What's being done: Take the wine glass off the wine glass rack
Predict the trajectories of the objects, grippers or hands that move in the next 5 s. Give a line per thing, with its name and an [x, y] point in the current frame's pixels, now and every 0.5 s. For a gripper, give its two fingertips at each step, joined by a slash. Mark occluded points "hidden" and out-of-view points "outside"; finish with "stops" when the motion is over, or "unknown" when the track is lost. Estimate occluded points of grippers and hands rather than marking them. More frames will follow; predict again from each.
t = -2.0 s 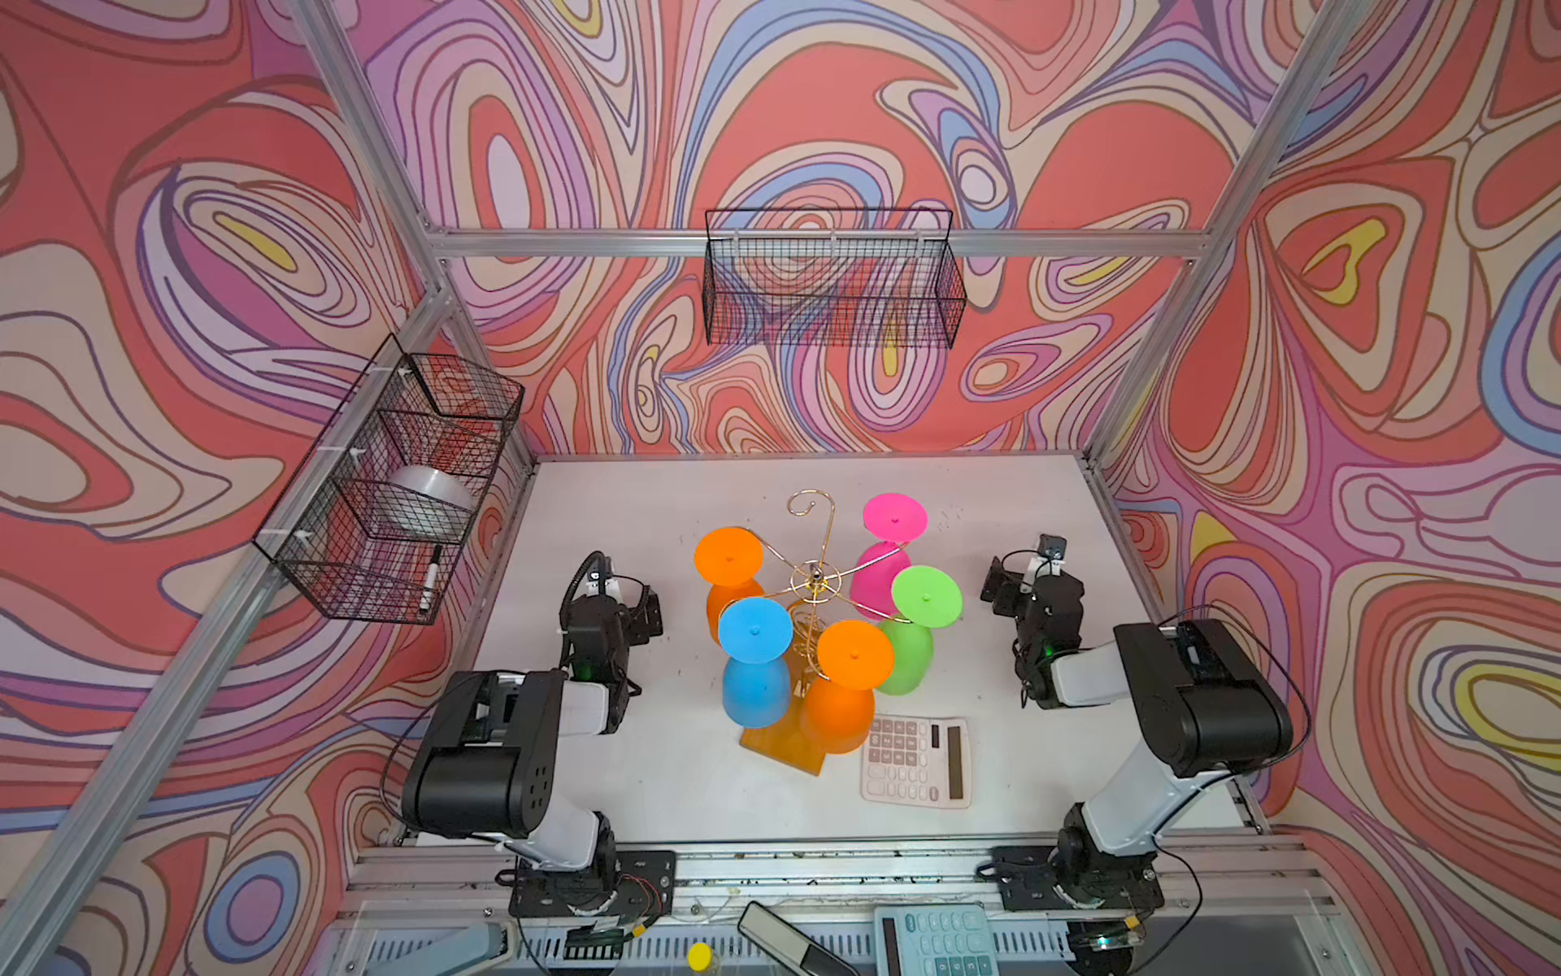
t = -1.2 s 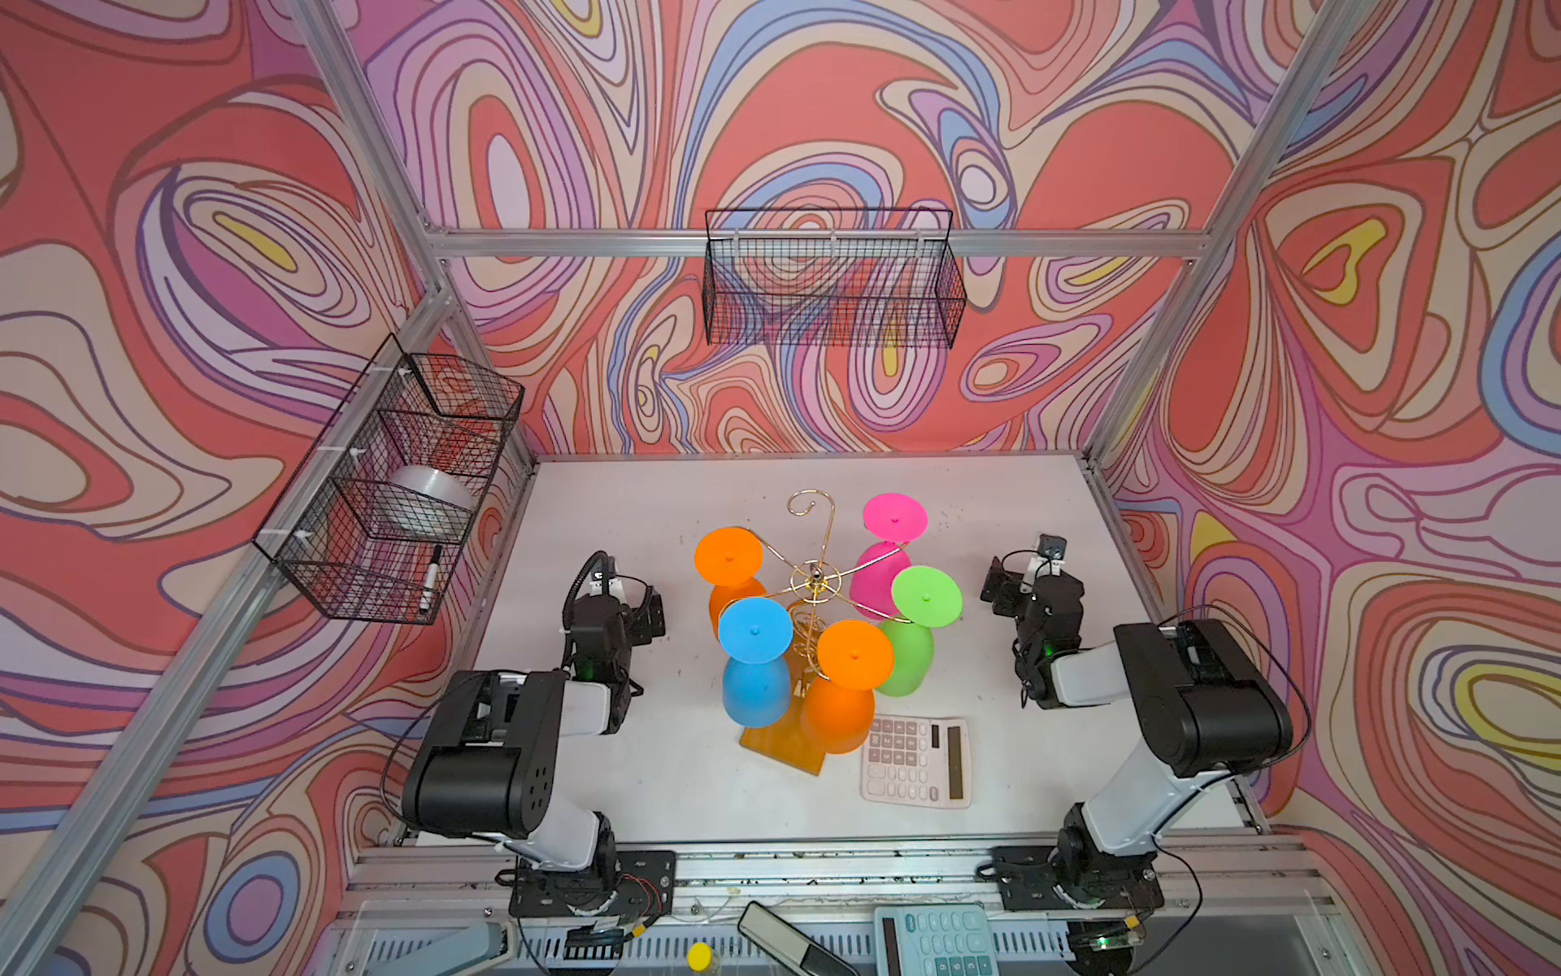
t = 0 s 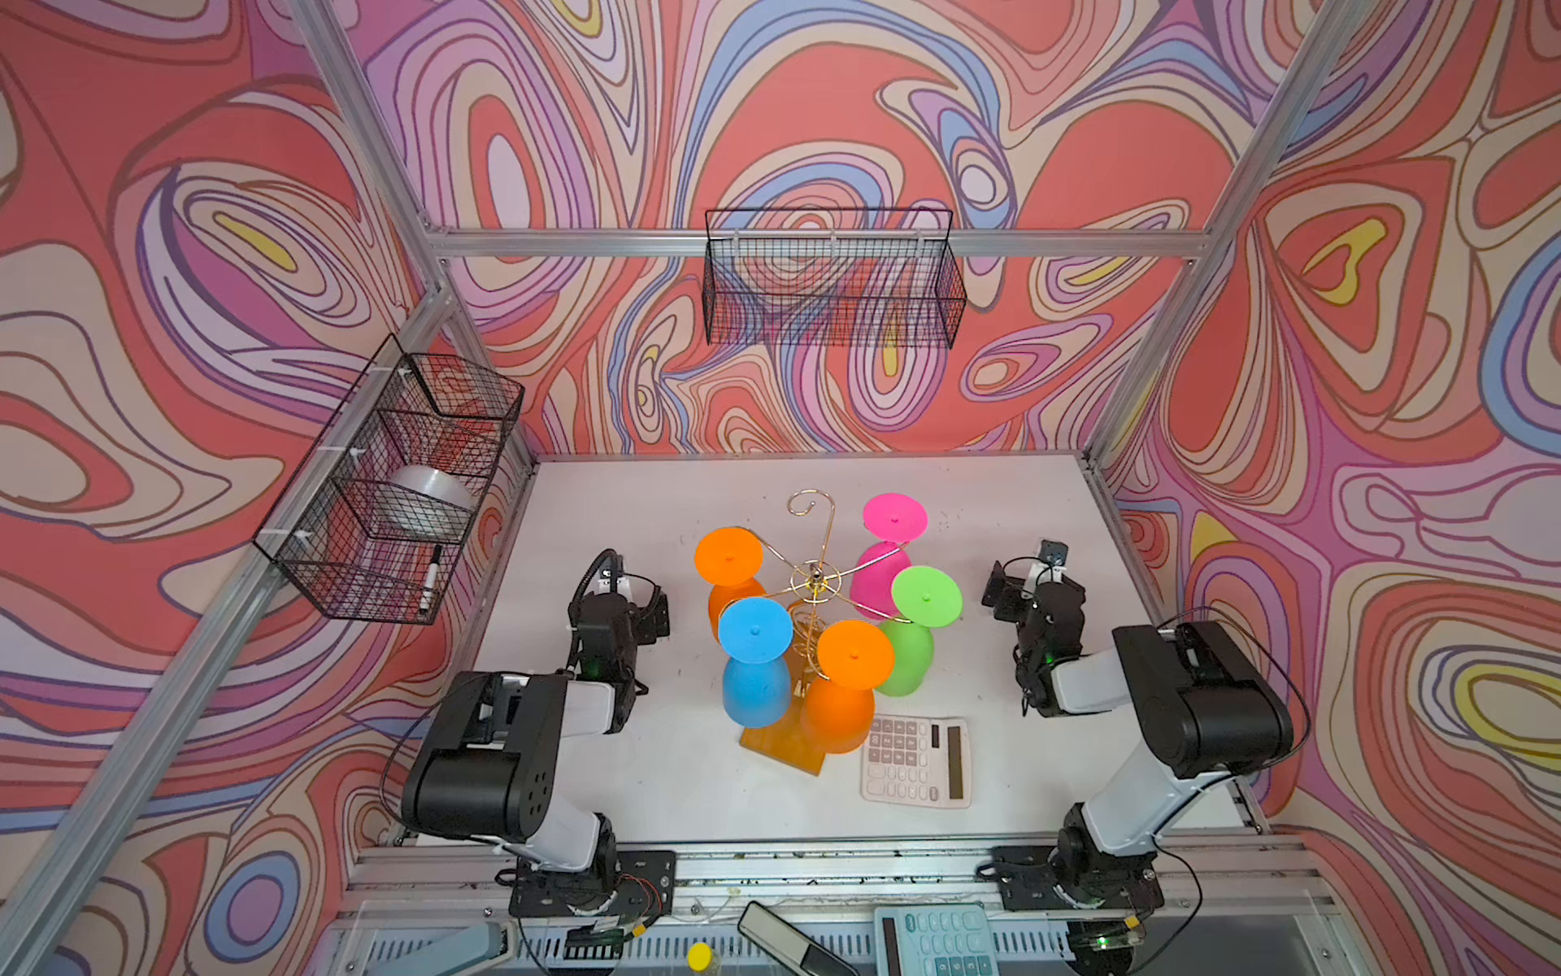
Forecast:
orange wine glass: [842, 695] [842, 695] [842, 695] [842, 695] [842, 695] [842, 695] [842, 695] [842, 695] [842, 695] [856, 693] [881, 686]
blue wine glass: [756, 671] [756, 671] [756, 671] [756, 671] [756, 671] [756, 671] [756, 671] [756, 671] [756, 671] [766, 673] [790, 678]
robot's left gripper: [595, 593]/[655, 589] [580, 567]/[643, 559] [577, 557]/[641, 545] [558, 579]/[617, 552] [581, 627]/[632, 587] [652, 688]/[686, 635] [687, 729]/[712, 668] [719, 744]/[736, 682] [738, 734]/[753, 675] [755, 718]/[767, 665] [773, 707]/[785, 656]
robot's right gripper: [996, 565]/[1052, 575] [1011, 553]/[1069, 566] [1013, 518]/[1067, 539] [977, 526]/[1022, 549] [946, 544]/[979, 571] [936, 545]/[966, 573] [929, 538]/[957, 564] [928, 533]/[954, 559] [928, 533]/[955, 559] [944, 519]/[967, 549] [965, 505]/[982, 538]

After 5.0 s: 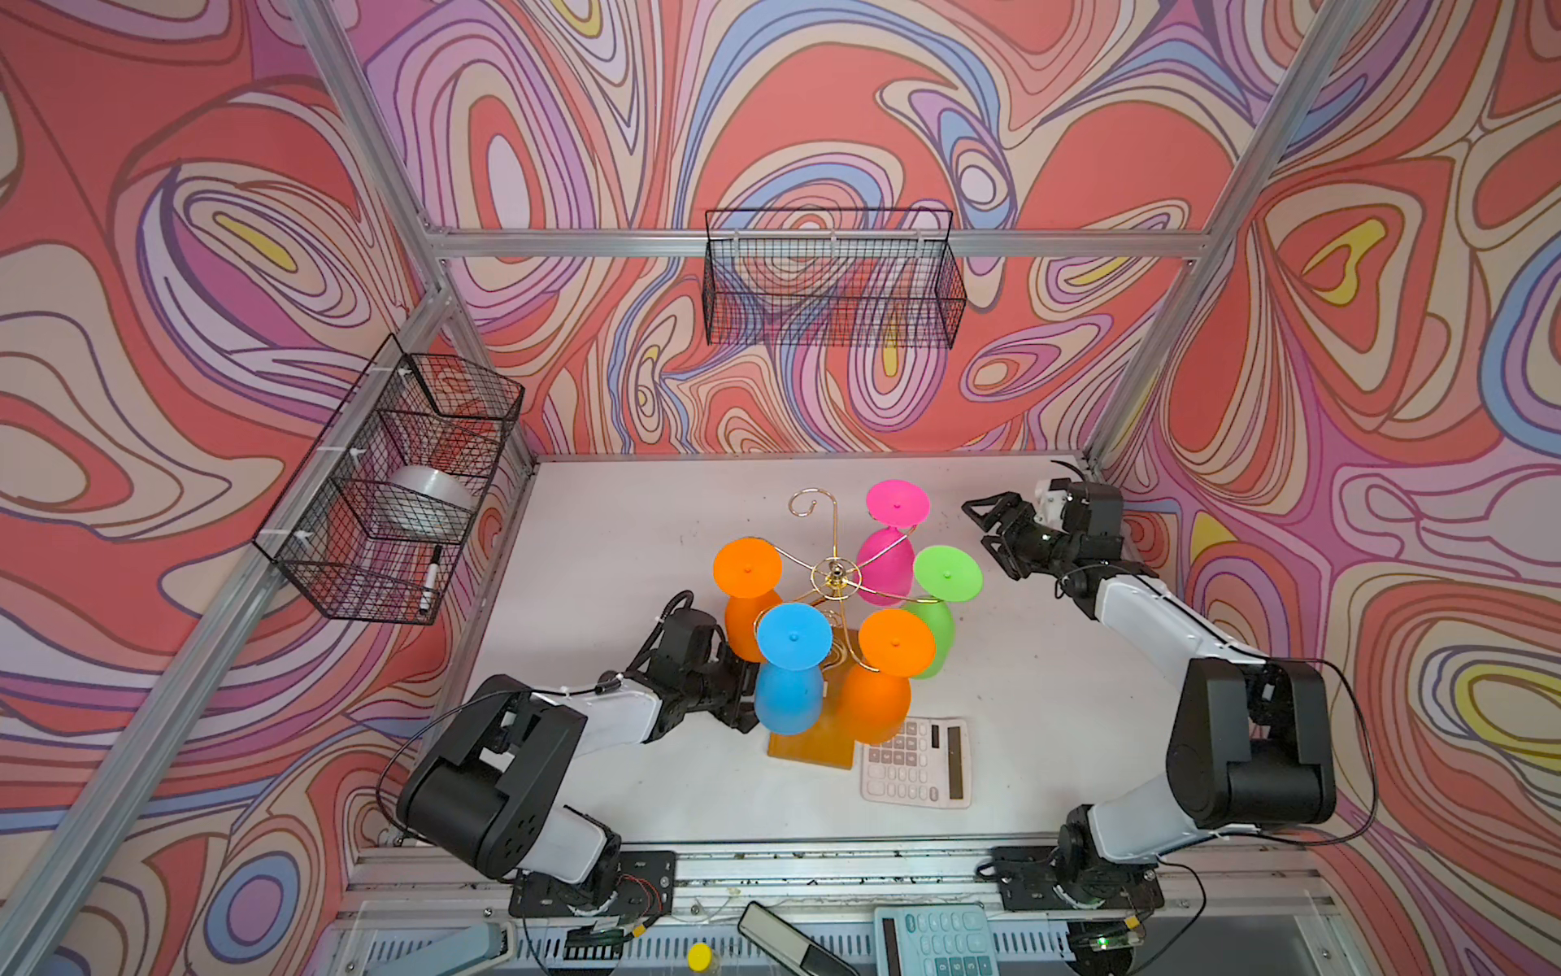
orange wine glass: [881, 686] [889, 684] [900, 685] [902, 686] [902, 686] [902, 686] [902, 686] [902, 686] [905, 688] [907, 683] [896, 656]
gold wire rack with wooden base: [827, 651] [831, 649] [845, 647] [849, 647] [849, 647] [849, 647] [849, 647] [849, 647] [851, 647] [854, 644] [857, 621]
blue wine glass: [790, 678] [798, 676] [812, 672] [815, 671] [812, 673] [813, 673] [815, 671] [815, 669] [827, 659] [834, 649] [825, 615]
orange wine glass: [754, 608] [758, 610] [772, 602] [776, 600] [776, 600] [776, 600] [776, 600] [776, 600] [776, 600] [778, 595] [783, 567]
green wine glass: [932, 620] [936, 616] [952, 619] [954, 615] [956, 620] [956, 619] [954, 615] [954, 615] [959, 620] [959, 617] [960, 603]
pink wine glass: [890, 547] [890, 545] [910, 548] [915, 549] [915, 549] [915, 549] [915, 549] [915, 549] [915, 549] [917, 544] [929, 534]
robot's left gripper: [773, 707]/[785, 656] [778, 700]/[789, 651] [794, 682]/[801, 636] [800, 656]/[804, 615] [743, 624]/[756, 588] [704, 674]/[728, 645] [717, 703]/[758, 699] [738, 736]/[781, 758] [753, 722]/[796, 748] [767, 722]/[808, 748] [749, 704]/[793, 727]
robot's right gripper: [965, 505]/[982, 538] [979, 477]/[992, 511] [982, 462]/[993, 495] [982, 455]/[994, 486] stops

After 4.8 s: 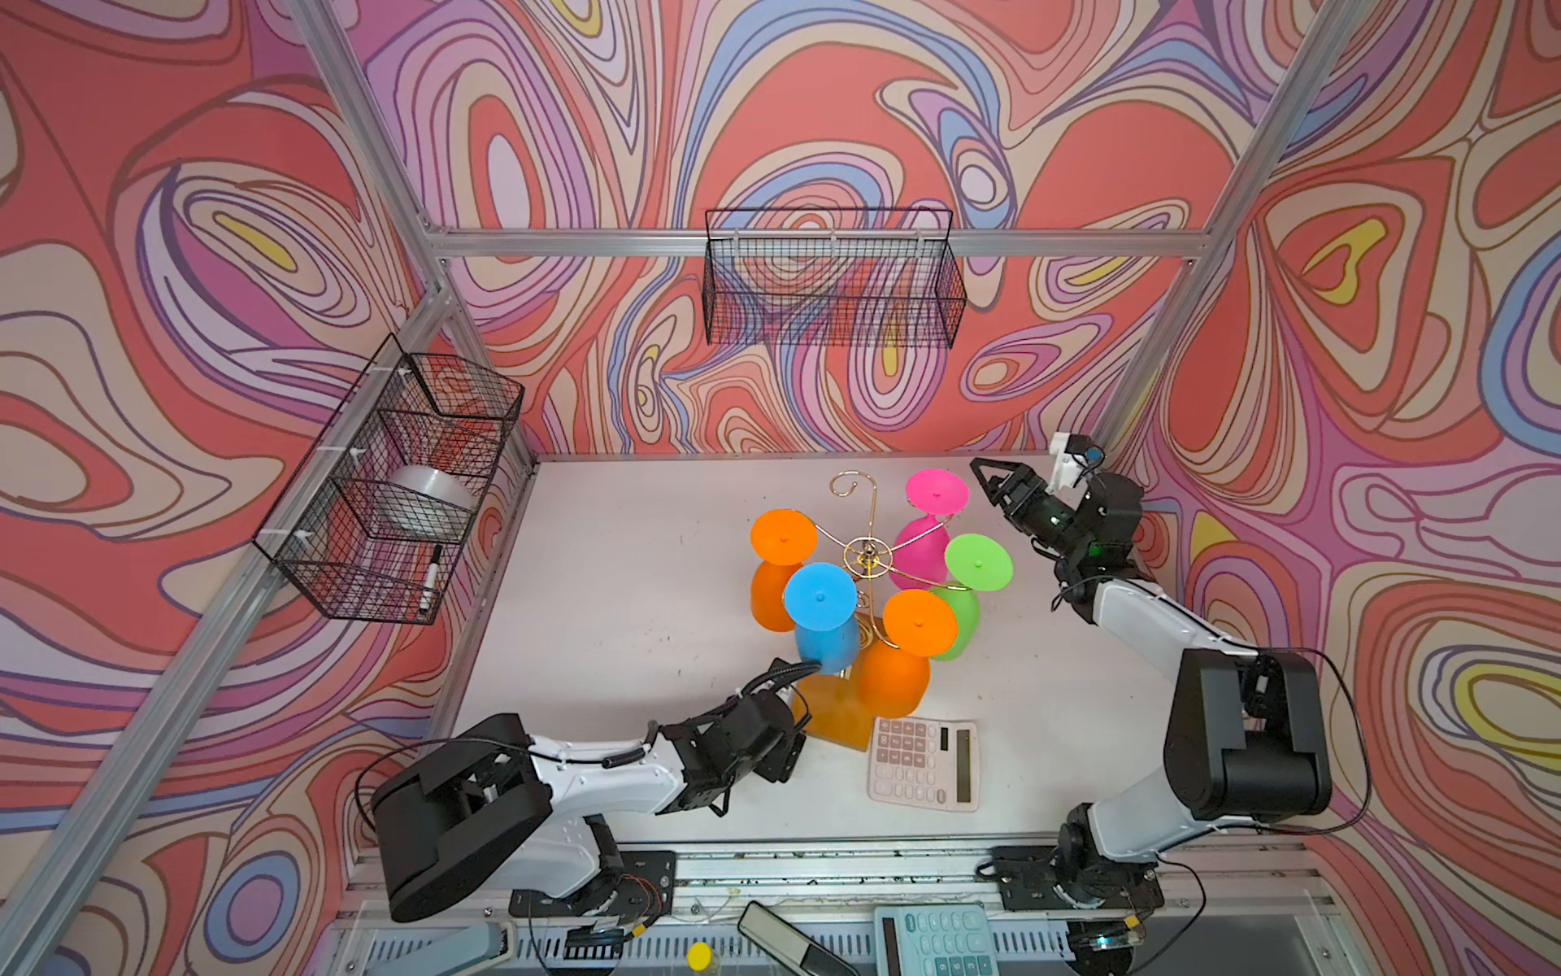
orange wine glass: [900, 664] [890, 644] [889, 639] [888, 634] [888, 632] [895, 617] [919, 584] [952, 554] [994, 533] [1019, 521] [1022, 520]
gold wire rack with wooden base: [856, 630] [859, 608] [860, 602] [861, 597] [863, 595] [873, 581] [890, 556] [913, 532] [944, 512] [961, 503] [961, 503]
blue wine glass: [827, 627] [822, 598] [818, 597] [814, 596] [822, 590] [839, 569] [848, 543] [866, 518] [896, 495] [921, 484] [937, 492]
orange wine glass: [780, 578] [788, 549] [795, 542] [802, 535] [803, 532] [810, 522] [825, 496] [849, 473] [884, 462] [906, 460] [910, 462]
green wine glass: [959, 603] [961, 603] [961, 601] [961, 599] [959, 593] [966, 583] [984, 548] [1007, 514] [1033, 487] [1048, 473] [1051, 471]
pink wine glass: [924, 537] [937, 529] [941, 527] [945, 525] [946, 525] [954, 515] [966, 486] [980, 456] [998, 436] [1008, 427] [1011, 426]
robot's left gripper: [757, 711]/[800, 735] [742, 689]/[788, 706] [731, 670]/[778, 679] [735, 667]/[781, 677] [757, 687]/[799, 706] [788, 669]/[827, 692] [812, 643]/[850, 668] [846, 618]/[882, 642] [884, 594]/[918, 617] [906, 578]/[940, 599] [896, 594]/[930, 615]
robot's right gripper: [974, 461]/[990, 480] [974, 464]/[990, 482] [975, 463]/[991, 485] [990, 445]/[1007, 471] [991, 447]/[1007, 474] [992, 447]/[1009, 473] [1041, 436]/[1058, 470] [1098, 421]/[1110, 461] [1117, 409]/[1129, 449] [1124, 414]/[1137, 454] [1118, 428]/[1133, 468]

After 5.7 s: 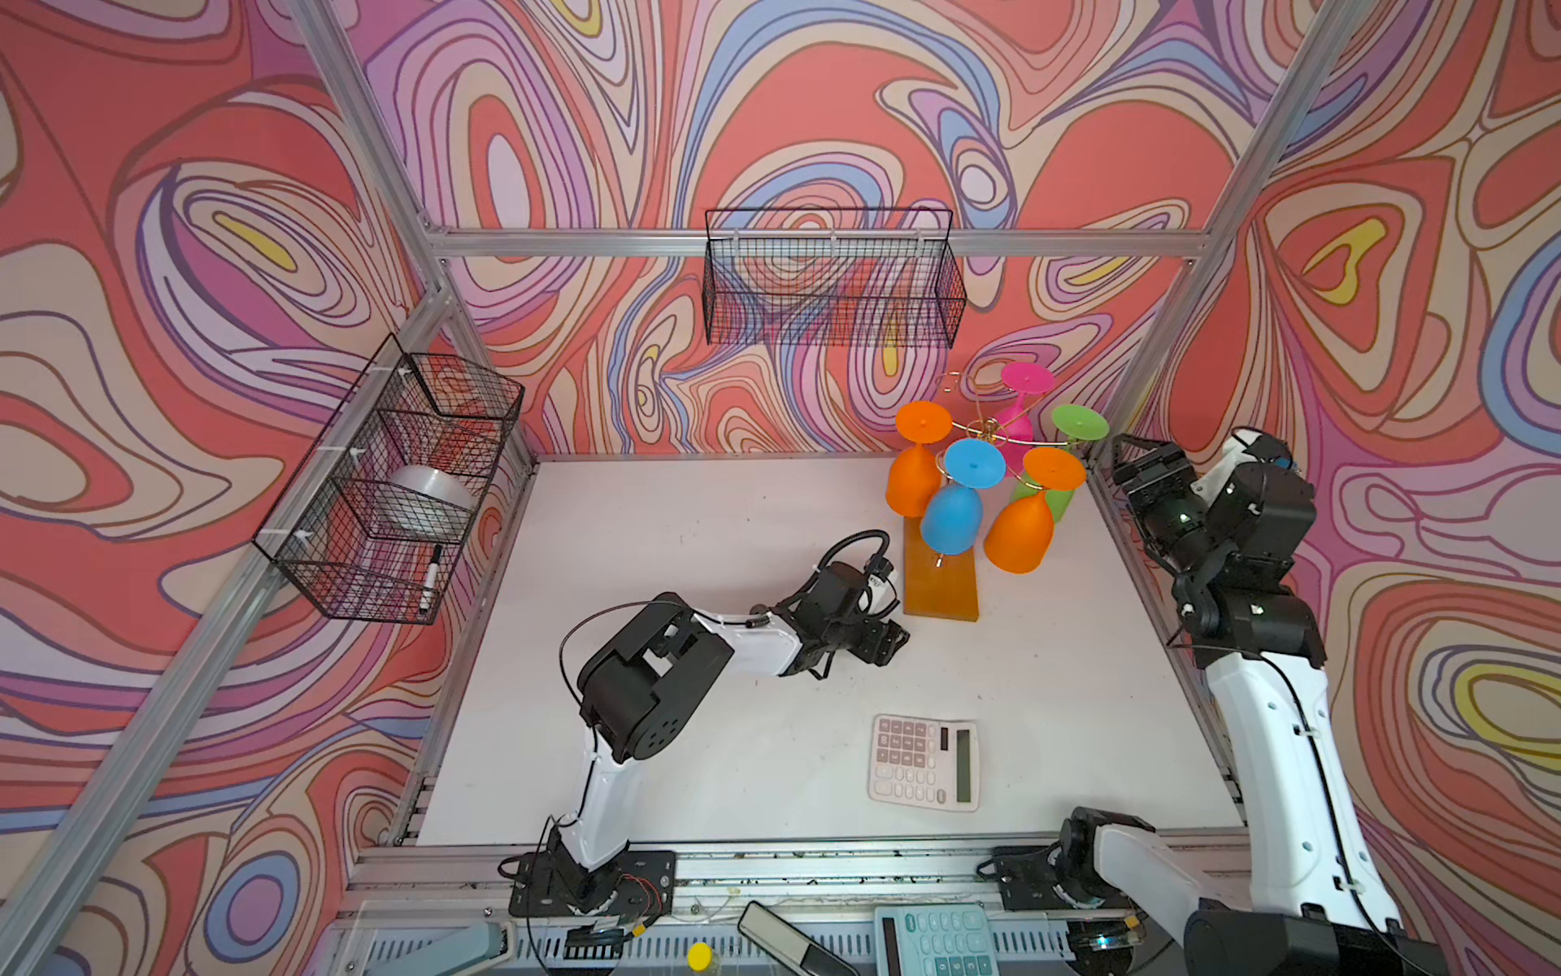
robot's left gripper: [873, 616]/[908, 637] [856, 607]/[892, 631] [820, 568]/[860, 593] [802, 514]/[844, 541] [772, 517]/[812, 542] [777, 507]/[816, 533] stops
robot's right gripper: [1119, 438]/[1136, 477] [1095, 457]/[1109, 490] [1076, 466]/[1084, 494] [1074, 470]/[1074, 498] [1075, 472]/[1074, 498] [1078, 466]/[1075, 489] stops

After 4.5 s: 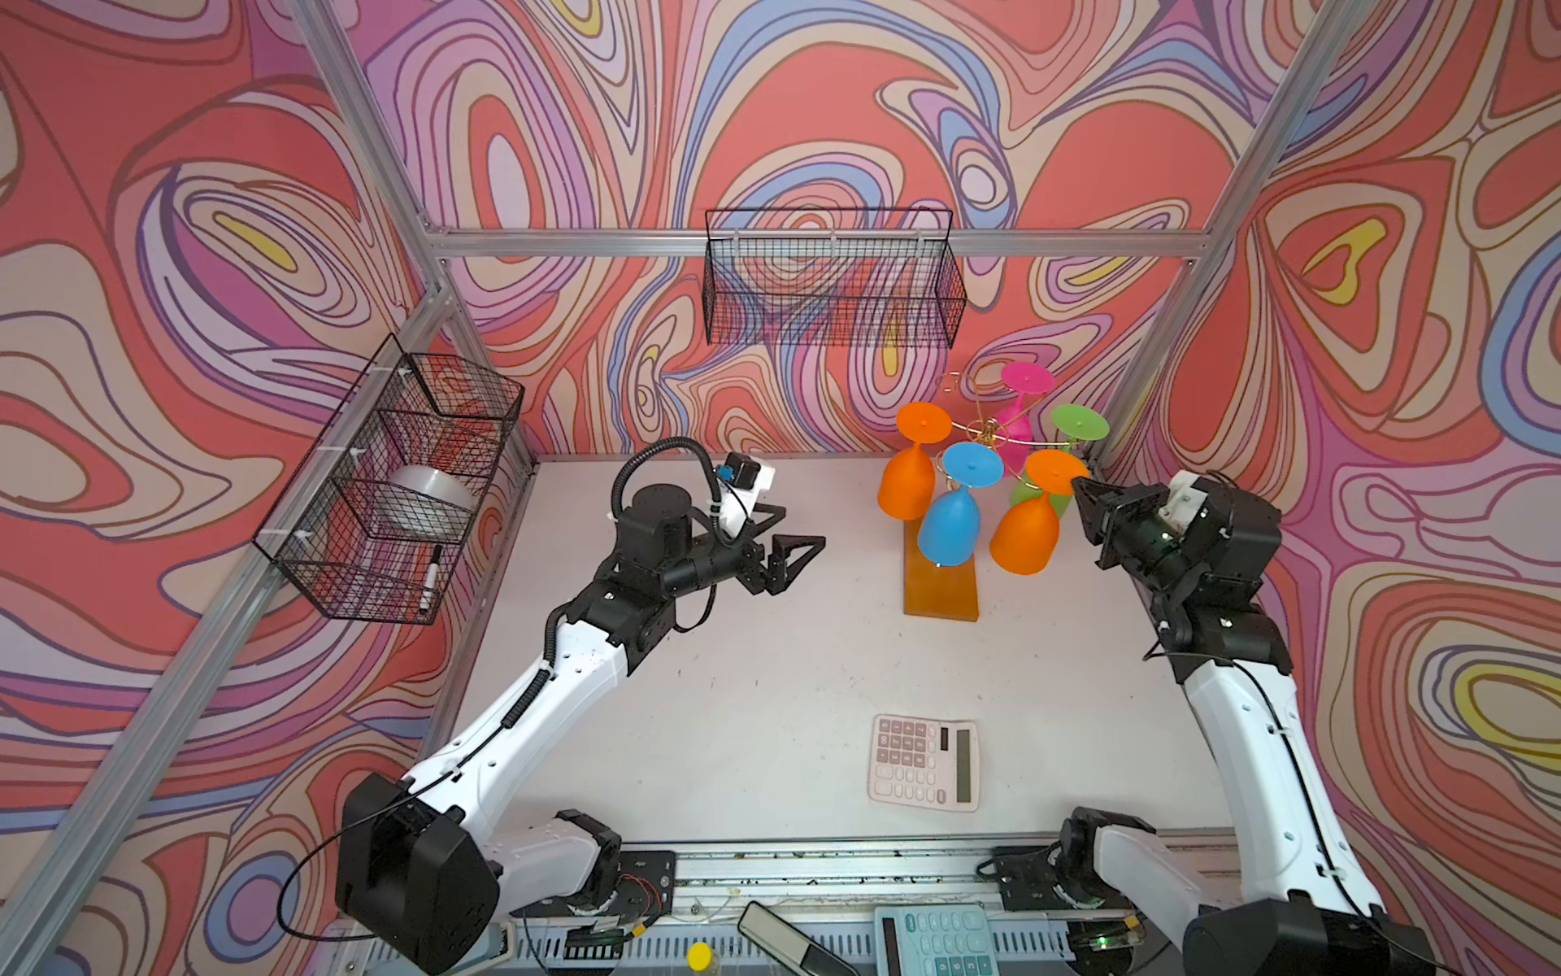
orange wine glass: [1034, 520] [1034, 520] [1029, 522] [1017, 517] [1015, 495] [1028, 479] [1045, 493] [1061, 514] [1095, 525] [1157, 471] [1137, 392]
robot's left gripper: [786, 513]/[821, 541] [786, 513]/[821, 541] [787, 513]/[822, 542] [787, 514]/[822, 543] [787, 515]/[822, 544] [787, 517]/[822, 547] [787, 517]/[822, 547] [787, 518]/[822, 547] [787, 521]/[823, 549] [784, 522]/[822, 549] [753, 510]/[798, 527]
robot's right gripper: [1077, 480]/[1077, 480] [1078, 478]/[1078, 478] [1073, 481]/[1073, 481] [1056, 478]/[1056, 478] [1050, 455]/[1050, 455] [1067, 440]/[1067, 440] [1080, 454]/[1080, 454] [1088, 475]/[1088, 475] [1115, 498]/[1115, 498] [1164, 457]/[1164, 457] [1139, 382]/[1139, 382]

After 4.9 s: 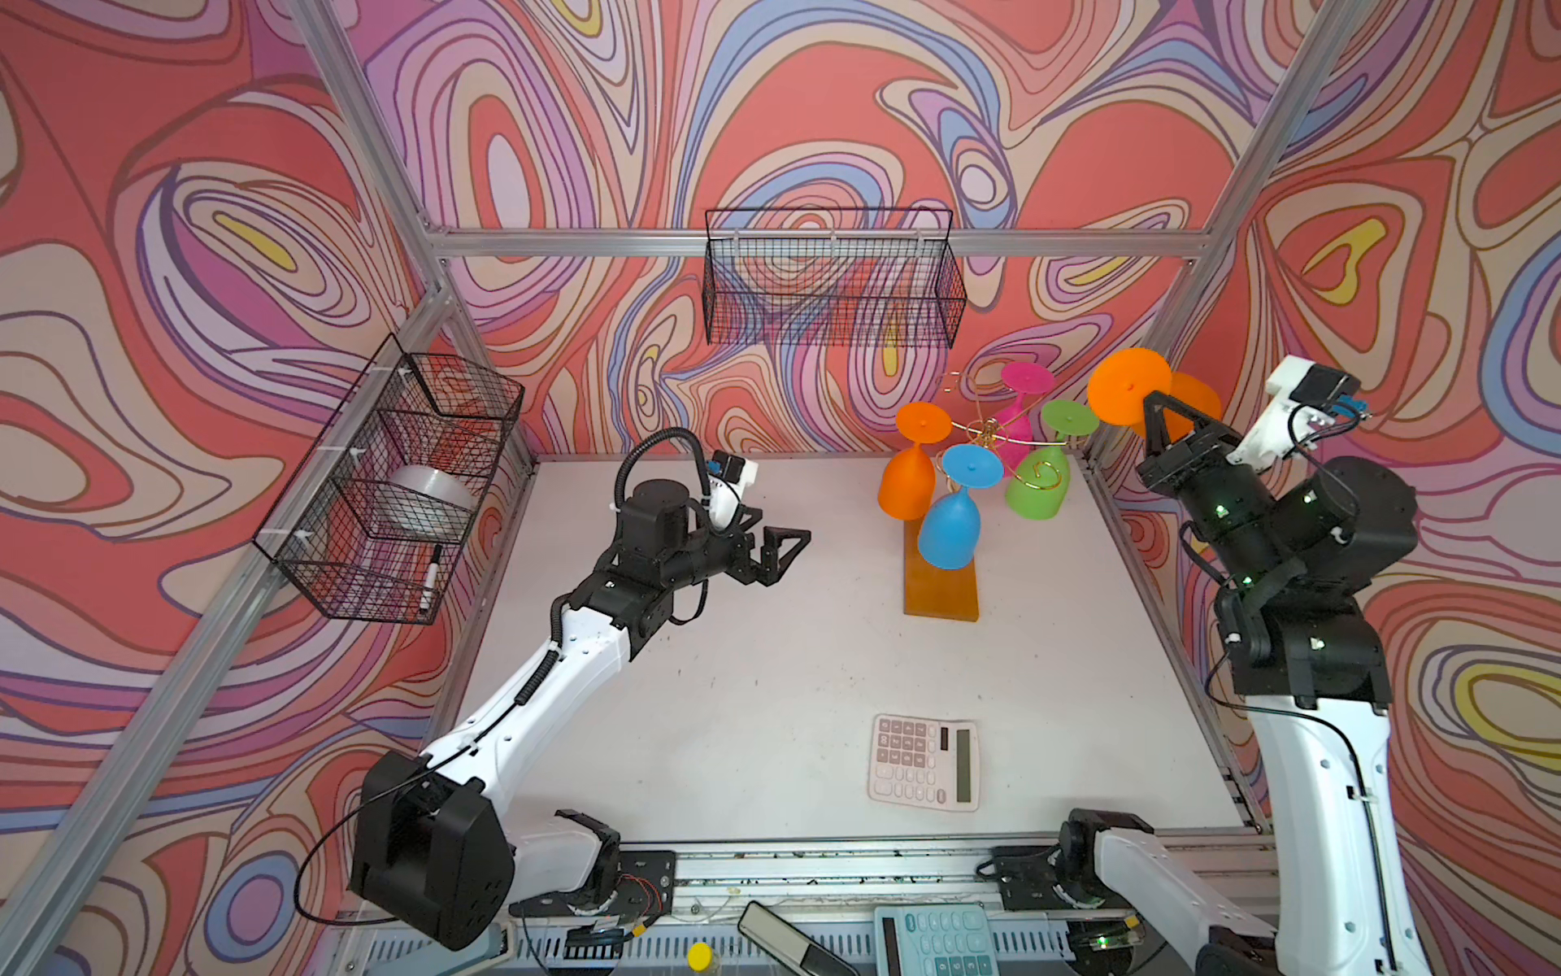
orange wine glass: [1171, 403] [1000, 351] [846, 402] [742, 466] [725, 511] [727, 502] [725, 507] stops
robot's left gripper: [762, 514]/[806, 535] [724, 497]/[772, 505] [627, 471]/[682, 453] [591, 514]/[635, 473] [619, 554]/[650, 509] [640, 569]/[657, 527] [654, 578]/[664, 542] [681, 585]/[689, 556] [687, 585]/[693, 563] [693, 574]/[693, 572] [693, 572]/[693, 571]
robot's right gripper: [1150, 395]/[1150, 395] [984, 370]/[984, 370] [804, 424]/[804, 424] [733, 513]/[733, 513] [715, 586]/[715, 586] [716, 571]/[716, 571] [715, 580]/[715, 580] [710, 581]/[710, 581] [711, 572]/[711, 572] [708, 581]/[708, 581] [704, 589]/[723, 551]

